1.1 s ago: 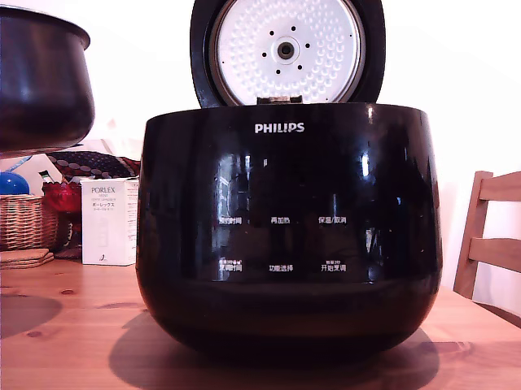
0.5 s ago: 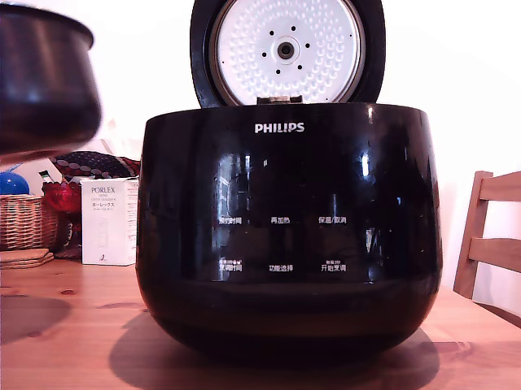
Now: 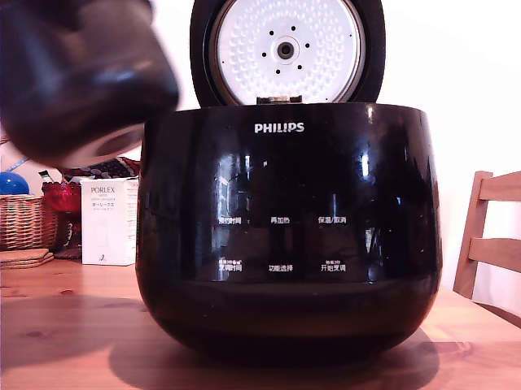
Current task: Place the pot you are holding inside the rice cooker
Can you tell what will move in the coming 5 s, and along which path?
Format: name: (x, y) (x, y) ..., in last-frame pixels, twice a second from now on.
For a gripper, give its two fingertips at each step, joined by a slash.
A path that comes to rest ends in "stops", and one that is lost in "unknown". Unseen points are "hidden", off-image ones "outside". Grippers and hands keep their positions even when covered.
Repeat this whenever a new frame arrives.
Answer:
dark metal inner pot: (81, 77) (148, 31) (220, 2) (259, 17) (268, 49) (274, 74) (278, 102) (277, 119) (276, 120) (279, 131) (281, 143)
black robot gripper: (75, 29)/(83, 23) outside outside outside outside (233, 69)/(242, 63) (223, 100)/(235, 95) (217, 118)/(231, 112) (216, 119)/(230, 113) (218, 125)/(232, 118) (219, 129)/(233, 123)

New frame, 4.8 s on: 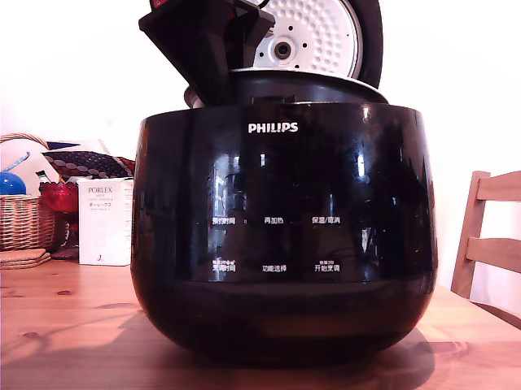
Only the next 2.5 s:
dark metal inner pot: (281, 143) (281, 142) (281, 144) (282, 171) stops
black robot gripper: (219, 130)/(233, 124) (219, 128)/(233, 122) (217, 126)/(232, 120) (203, 119)/(221, 113) (204, 109)/(220, 103) (149, 13)/(160, 14)

